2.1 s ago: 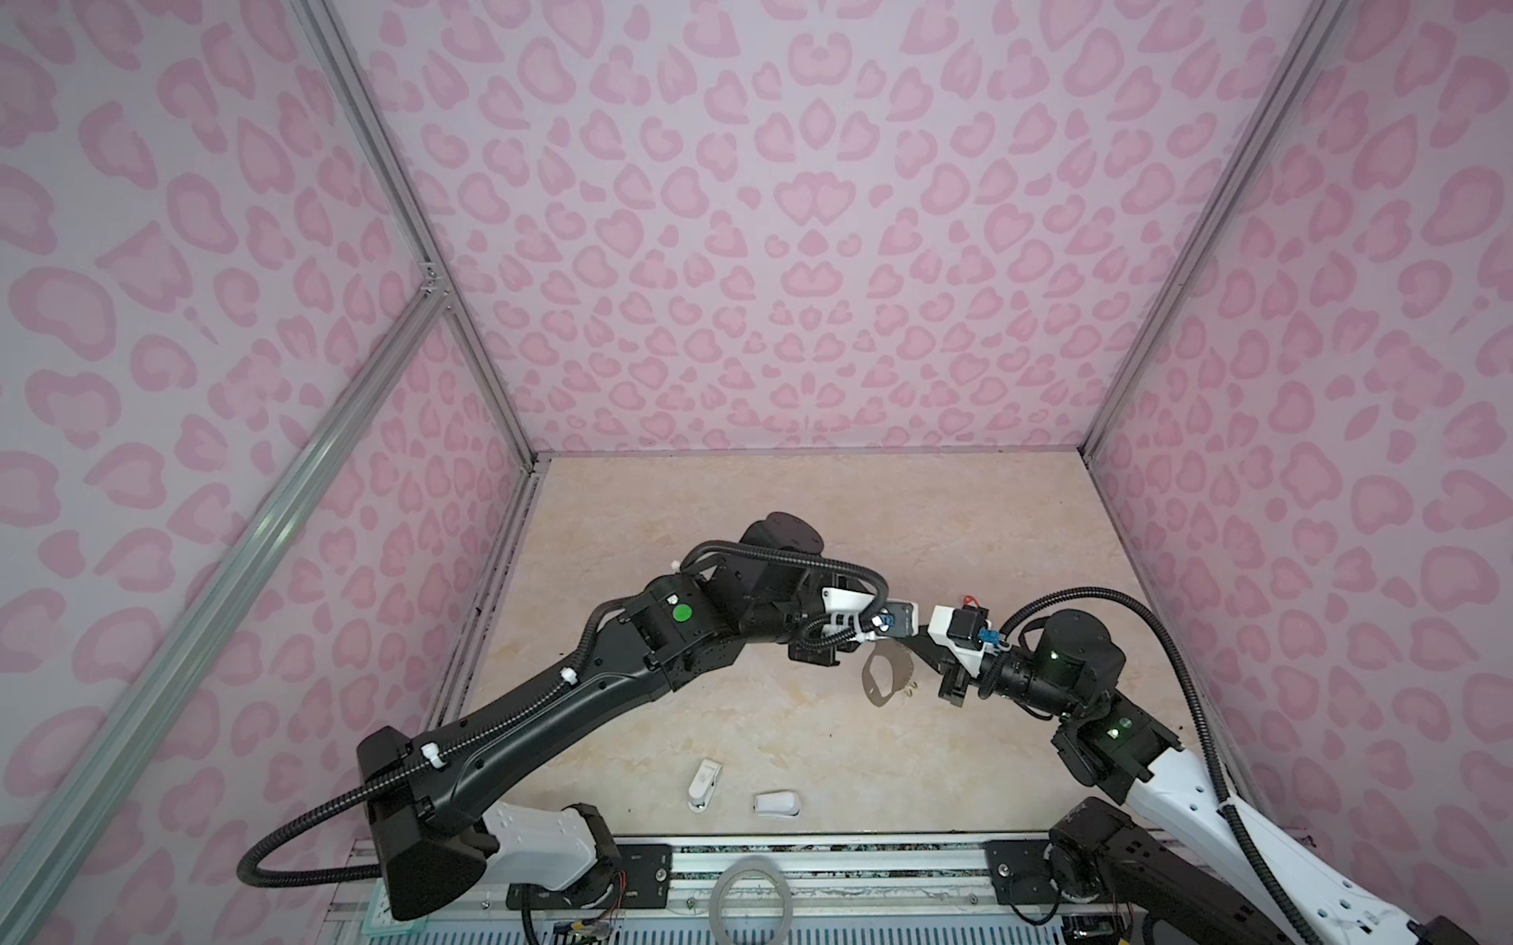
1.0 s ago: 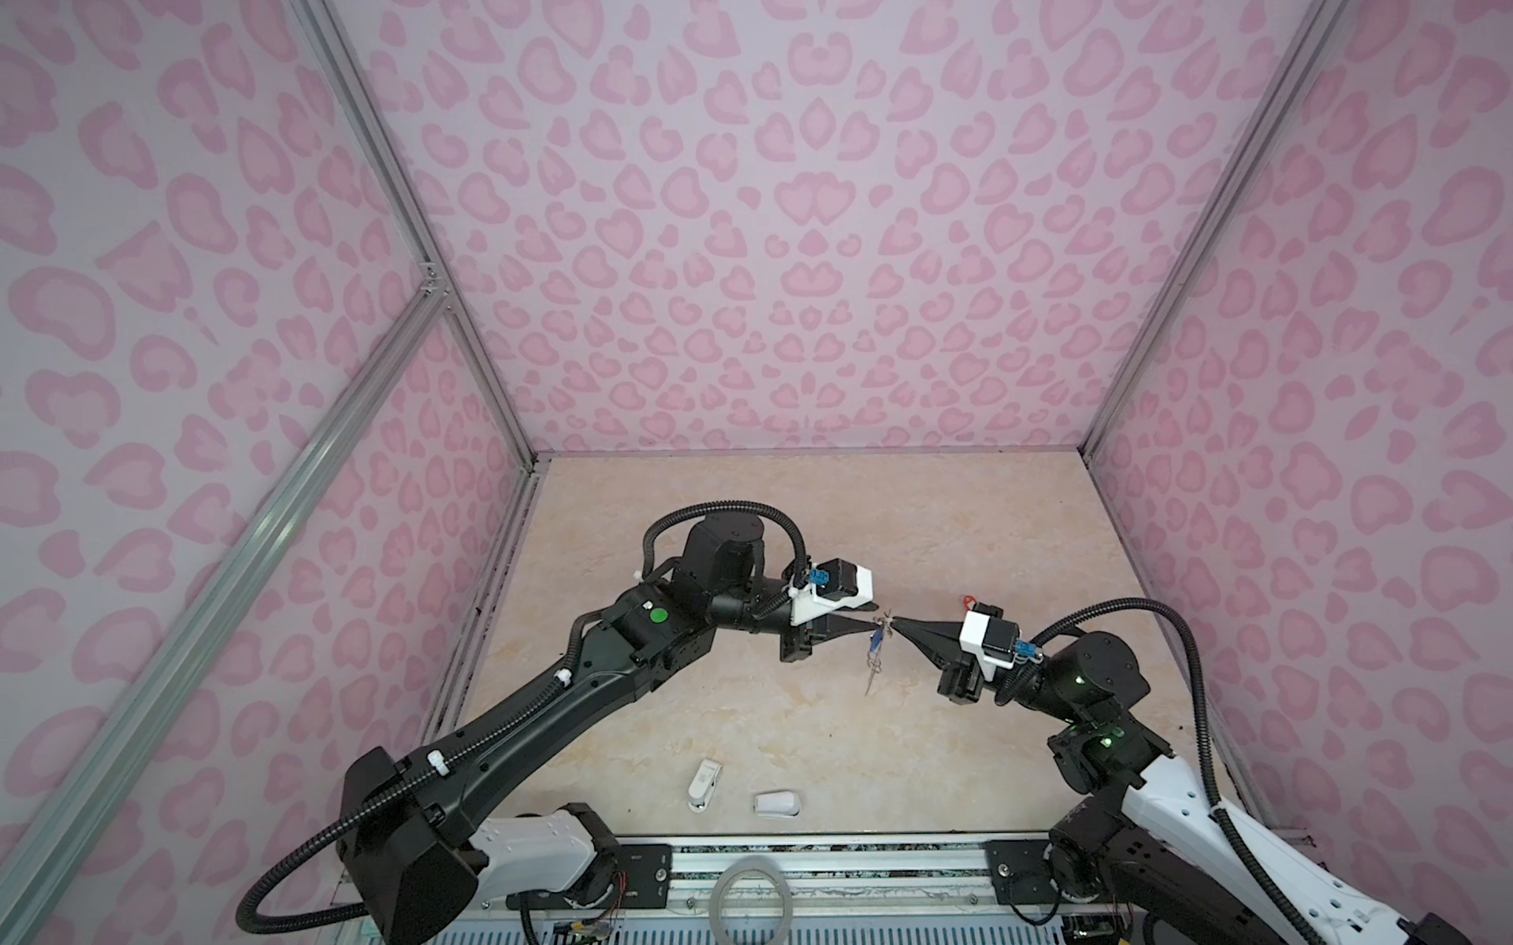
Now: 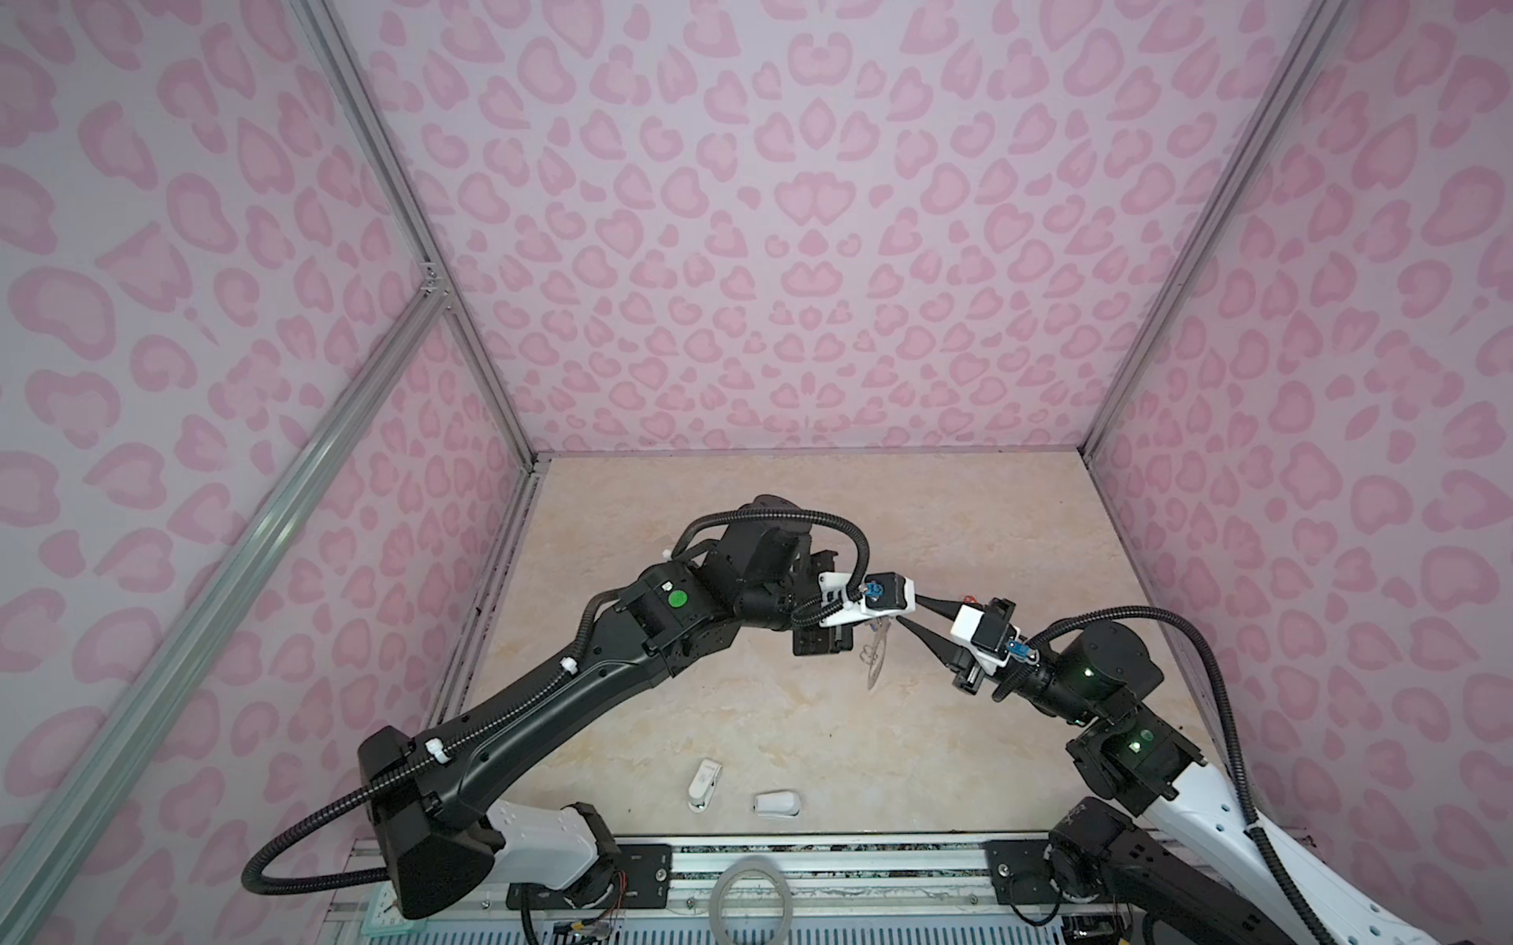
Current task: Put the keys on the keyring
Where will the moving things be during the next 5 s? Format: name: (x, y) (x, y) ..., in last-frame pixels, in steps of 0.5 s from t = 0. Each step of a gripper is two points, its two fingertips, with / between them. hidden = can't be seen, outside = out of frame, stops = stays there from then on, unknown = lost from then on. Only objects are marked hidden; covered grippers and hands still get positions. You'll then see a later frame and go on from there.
robot's left gripper: (884, 609)/(884, 610) (876, 615)/(876, 617) (864, 593)/(865, 624) (859, 606)/(865, 636) (871, 613)/(876, 632) (874, 619)/(875, 621) (872, 636)/(872, 638) (873, 642)/(873, 643) (852, 621)/(855, 645) (848, 598)/(851, 626) (858, 611)/(859, 626)
robot's right gripper: (897, 616)/(907, 597) (883, 617)/(887, 607) (882, 614)/(882, 613) (884, 612)/(884, 611) (887, 611)/(887, 610) (887, 611)/(887, 610) (885, 617)/(885, 616) (882, 619)/(883, 618) (881, 616)/(881, 615) (876, 619)/(876, 618) (869, 624)/(869, 623)

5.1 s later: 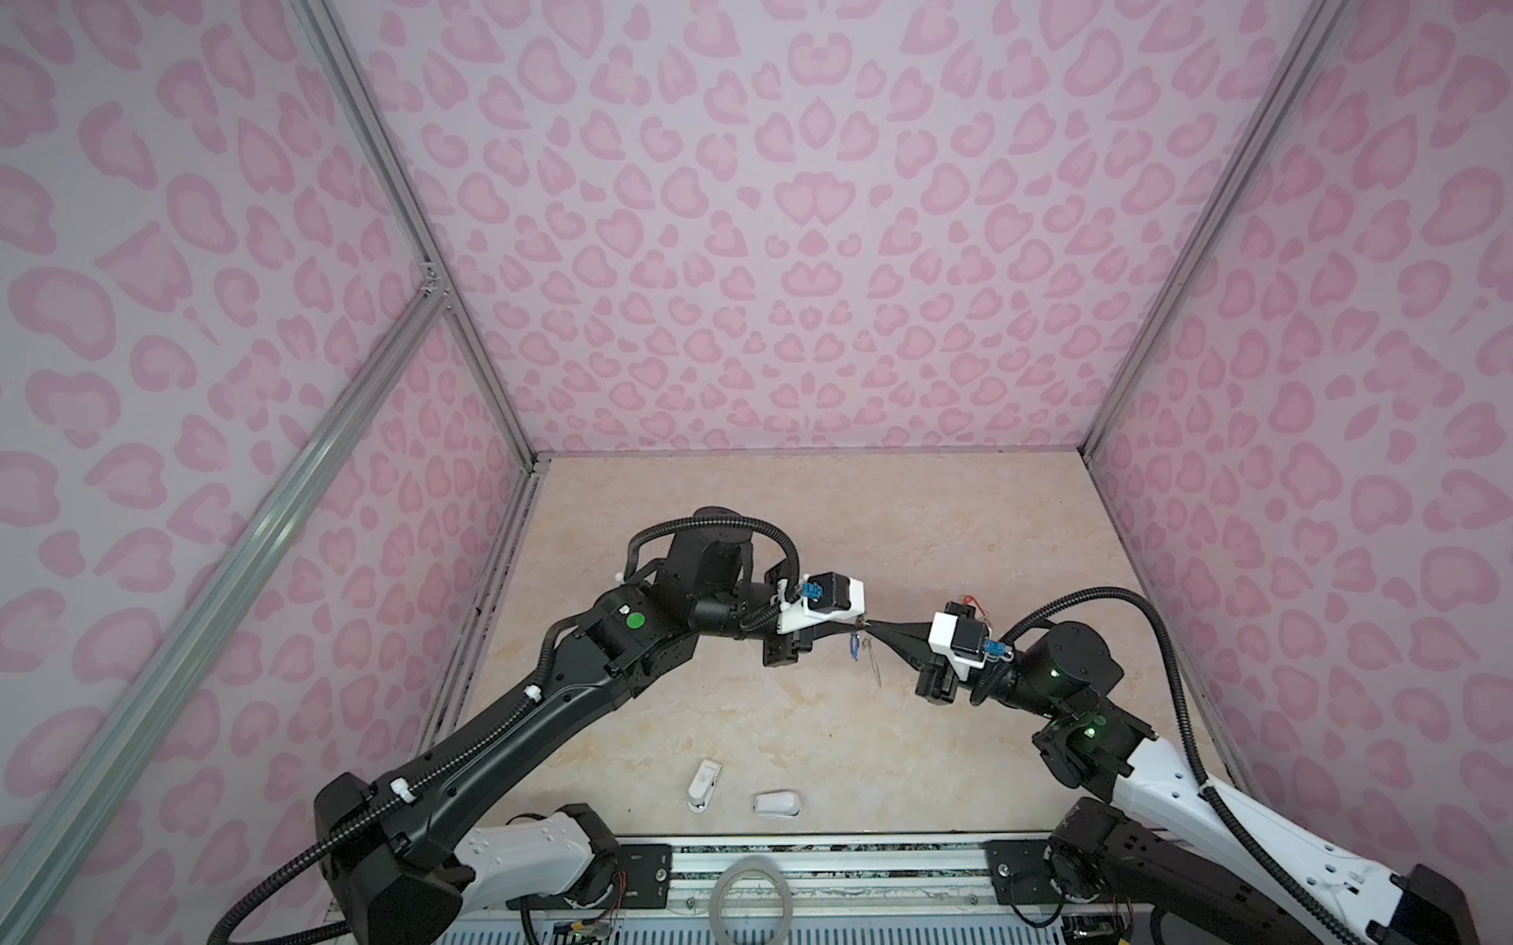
robot's left gripper: (860, 614)/(860, 625) (856, 606)/(856, 607) (854, 603)/(854, 603) (856, 608)/(856, 608) (827, 581)/(832, 612) (850, 598)/(852, 622) (854, 606)/(854, 617) (857, 604)/(857, 604) (859, 594)/(859, 594) (859, 600)/(859, 600) (824, 565)/(837, 613)
robot's right gripper: (867, 625)/(867, 624) (871, 618)/(878, 603) (864, 616)/(872, 599) (862, 607)/(863, 606) (865, 615)/(866, 614) (867, 614)/(868, 613) (864, 616)/(864, 615) (860, 614)/(867, 597) (866, 604)/(872, 590) (866, 600)/(866, 599) (868, 605)/(868, 604)

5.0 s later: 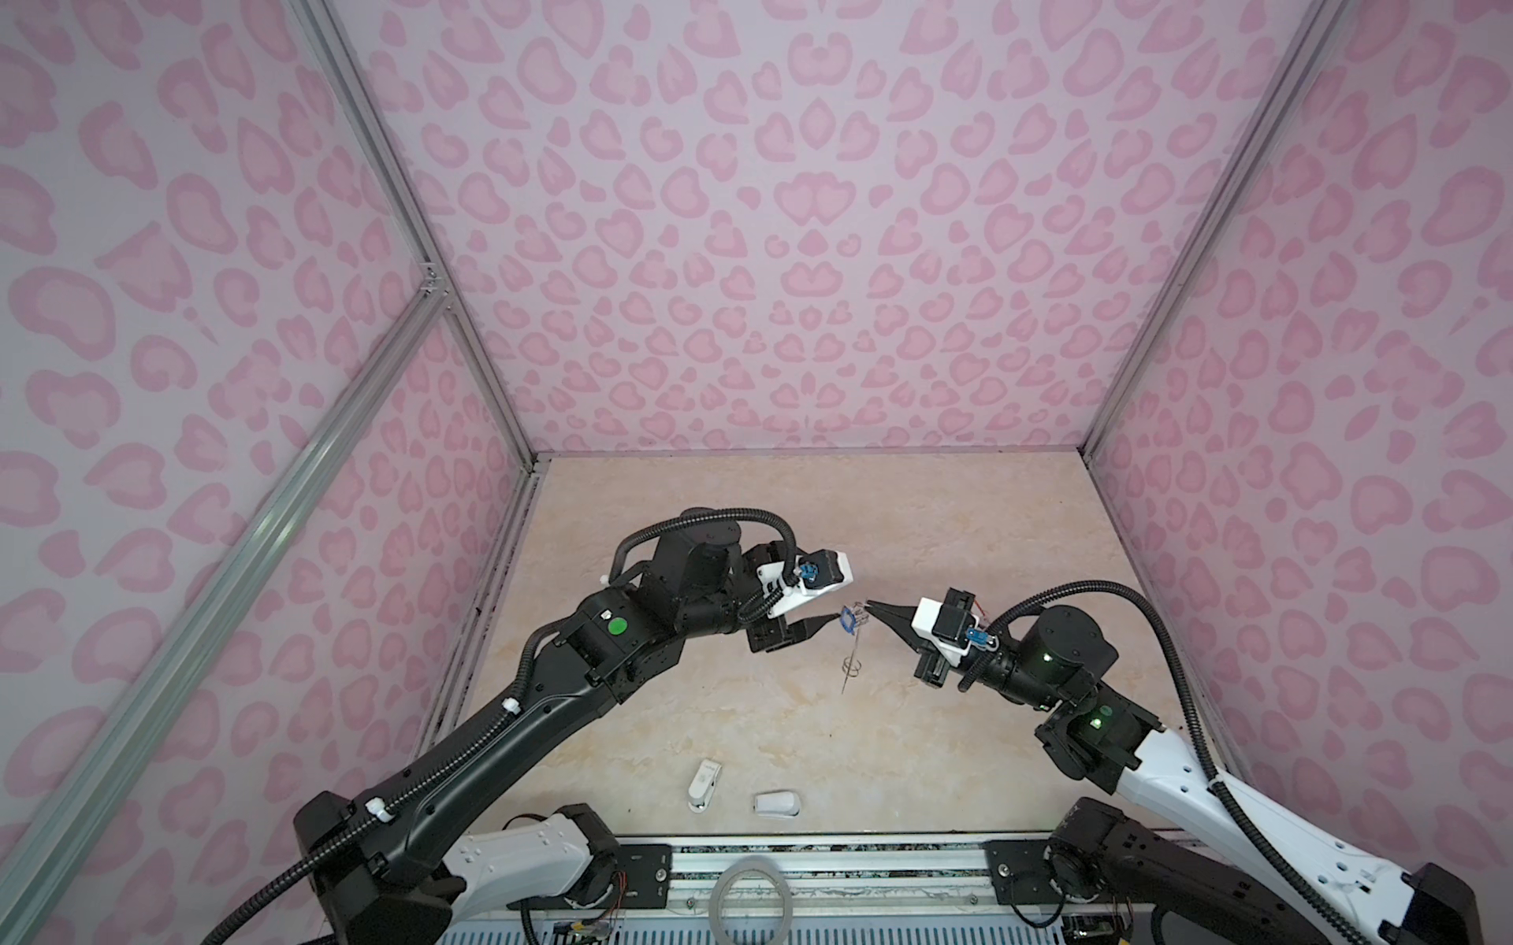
robot's left gripper: (824, 565)/(837, 613) (843, 590)/(850, 623) (861, 624)/(861, 626) (866, 626)/(866, 627) (871, 625)/(871, 627) (856, 609)/(856, 611) stops

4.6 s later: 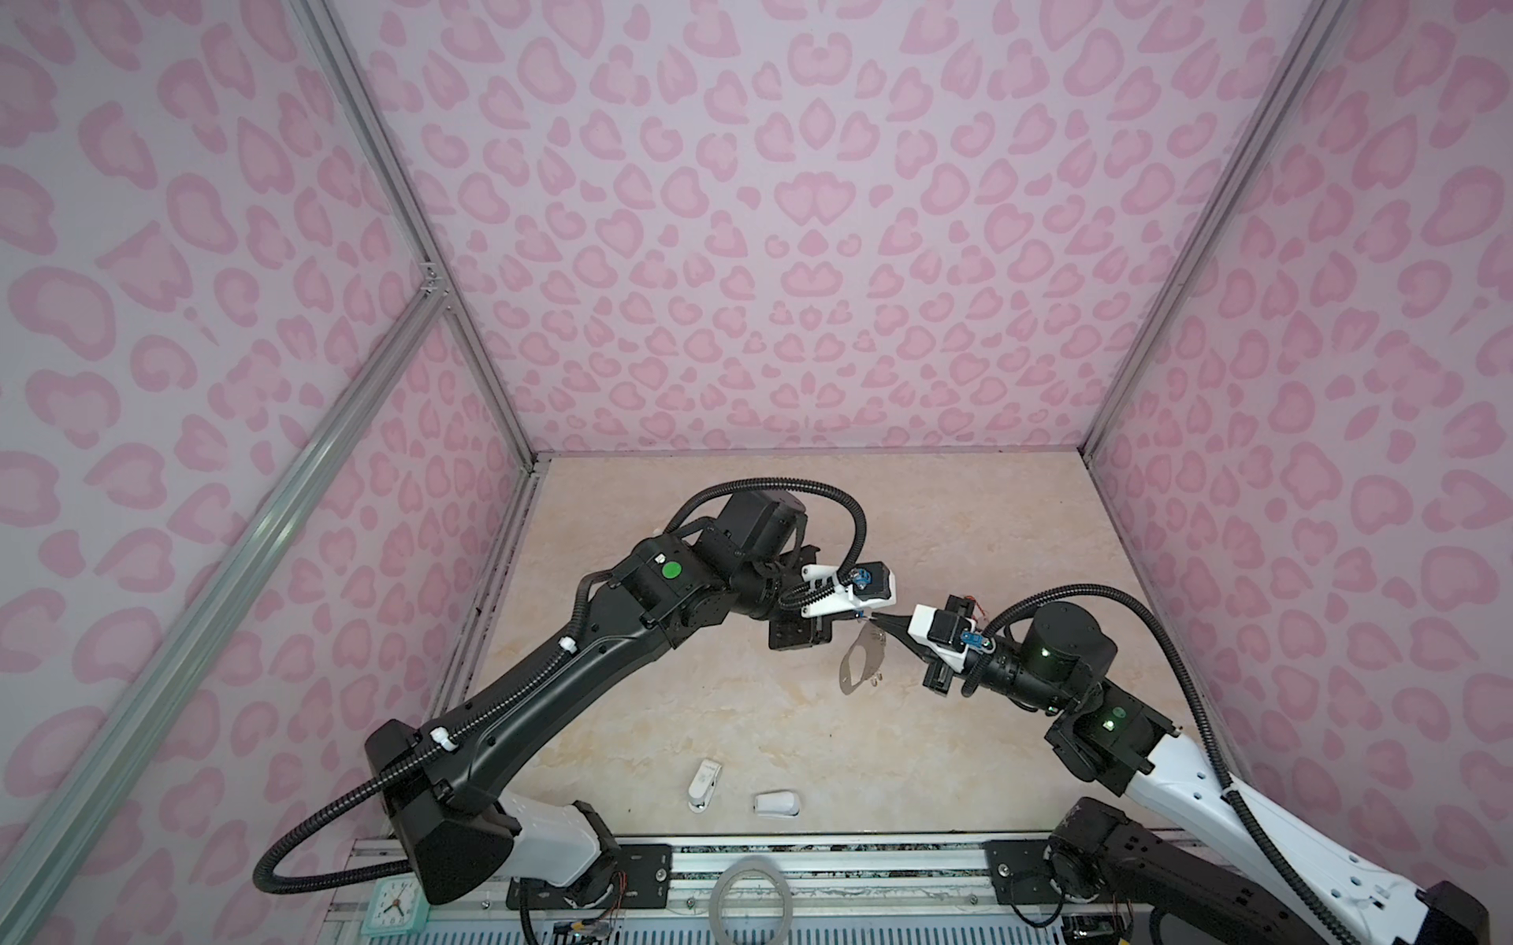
metal keyring plate: (860, 654) (865, 656) (869, 656) (874, 653) (879, 650) (875, 647) (866, 647) (837, 661) stops
robot's left gripper: (856, 613)/(856, 615) (857, 616)/(857, 618) (869, 626)/(869, 627) (881, 631)/(881, 632) (880, 629)/(880, 631) (914, 591)/(914, 592) (824, 641)/(824, 642) (776, 655)/(776, 657) (761, 653)/(761, 655) (750, 644)/(753, 661) (760, 599)/(767, 621)
robot's right gripper: (872, 618)/(872, 617) (887, 612)/(887, 611) (883, 610)/(883, 610) (889, 607)/(889, 607) (890, 612)/(898, 602) (980, 594)/(1010, 583) (970, 601)/(998, 588) (954, 606)/(980, 591) (955, 603)/(980, 588) (954, 601)/(979, 585) (942, 595)/(967, 579)

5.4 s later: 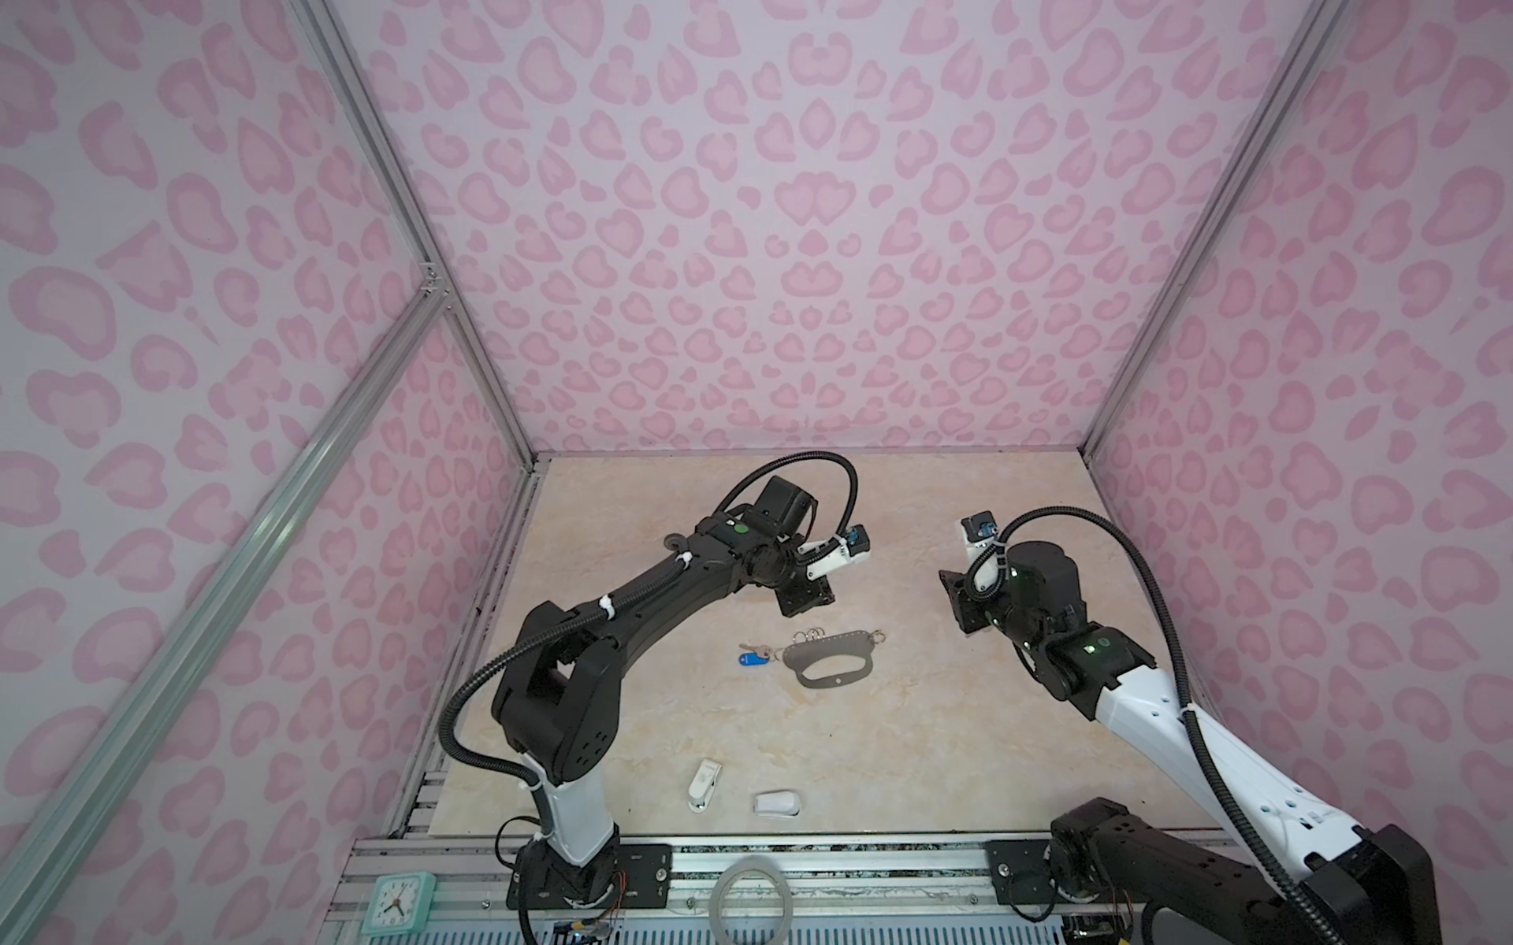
metal keyring plate: (830, 659) (830, 659) (830, 659) (830, 659) (830, 659) (830, 659) (830, 659) (841, 651) (885, 622) (886, 610) (884, 622)
key with blue tag: (754, 657) (754, 657) (754, 657) (754, 657) (754, 657) (755, 657) (756, 658) (789, 655) (903, 637) (856, 644) (879, 671)
robot's left gripper: (825, 583)/(832, 601) (866, 614)/(872, 630) (866, 618)/(873, 632) (872, 627)/(879, 641) (871, 627)/(877, 638) (873, 629)/(877, 637) (876, 631)/(876, 631) (865, 615)/(865, 616) (876, 587)/(876, 588) (893, 574)/(893, 575) (891, 585)/(891, 586)
robot's right gripper: (941, 575)/(968, 564) (971, 577)/(1000, 573) (967, 586)/(995, 582) (966, 586)/(994, 583) (965, 588)/(993, 585) (963, 589)/(991, 586) (963, 590)/(991, 587) (943, 610)/(961, 599) (916, 594)/(927, 578) (906, 583)/(911, 570) (897, 596)/(900, 586)

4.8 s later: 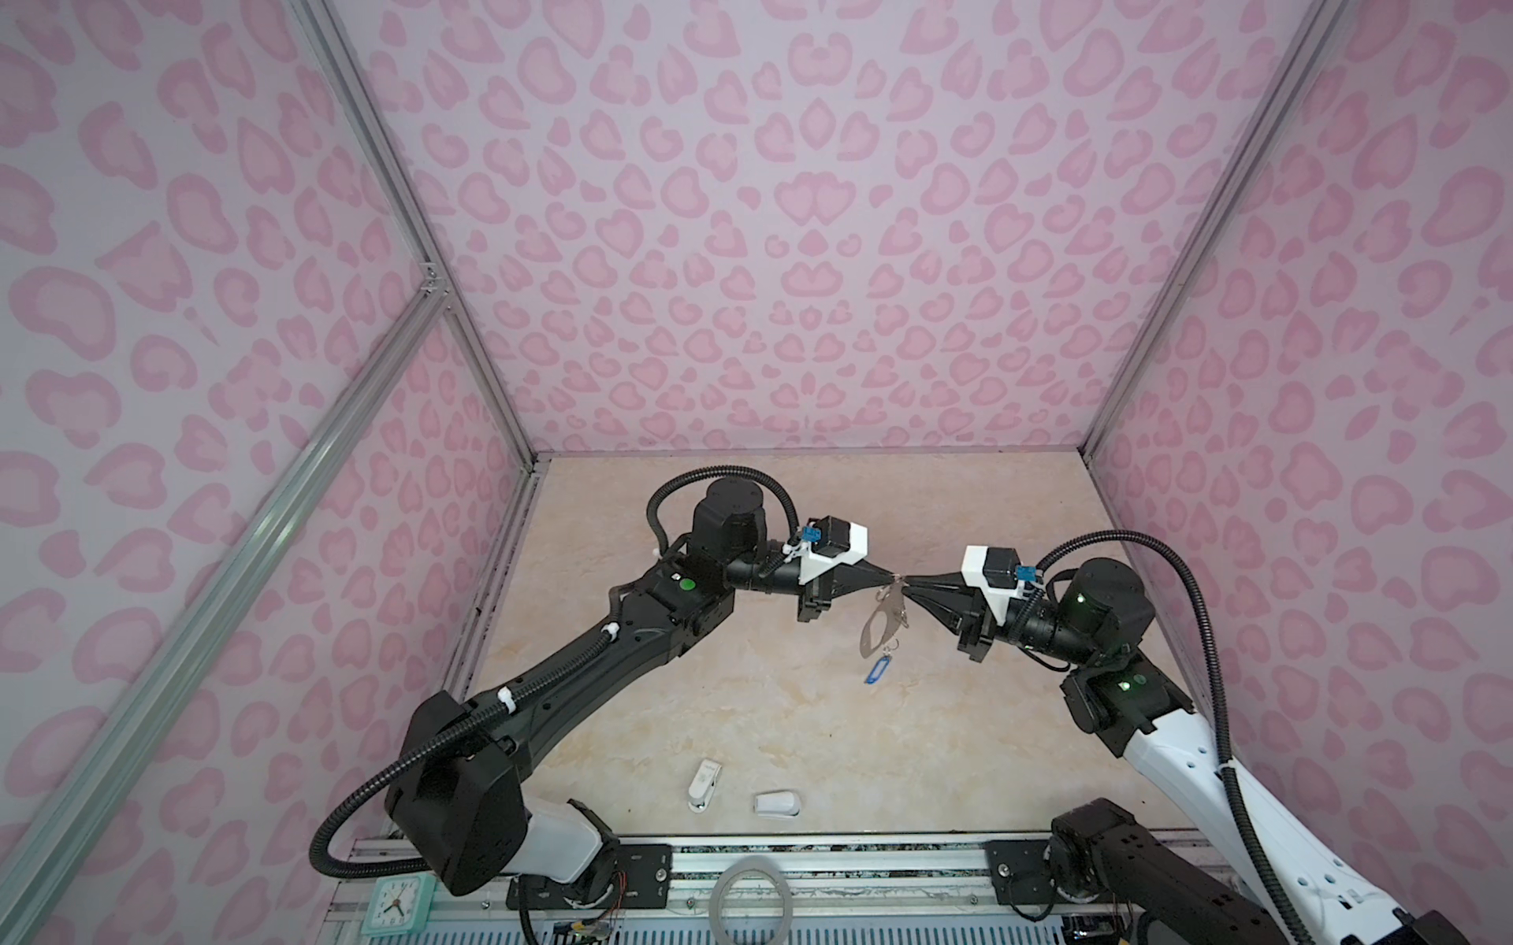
metal keyring plate: (884, 619) (882, 627) (887, 632) (879, 641) (888, 641) (877, 644) (874, 640) (872, 636) (871, 635) (874, 645) (878, 654)
robot's left gripper: (892, 579)/(892, 579) (887, 595)/(887, 595) (883, 583)/(881, 611) (869, 591)/(868, 620) (881, 597)/(880, 616) (889, 605)/(889, 607) (884, 602)/(884, 602) (881, 607)/(881, 607) (879, 607)/(879, 607) (887, 612)/(887, 613) (884, 628)/(884, 629)
robot's right gripper: (903, 588)/(905, 581) (892, 597)/(895, 587) (892, 598)/(892, 597) (896, 609)/(896, 608) (897, 608)/(897, 607) (896, 608)/(897, 607) (910, 620)/(924, 595) (924, 622)/(939, 600) (929, 622)/(946, 602) (911, 628)/(918, 613) (894, 627)/(899, 616)

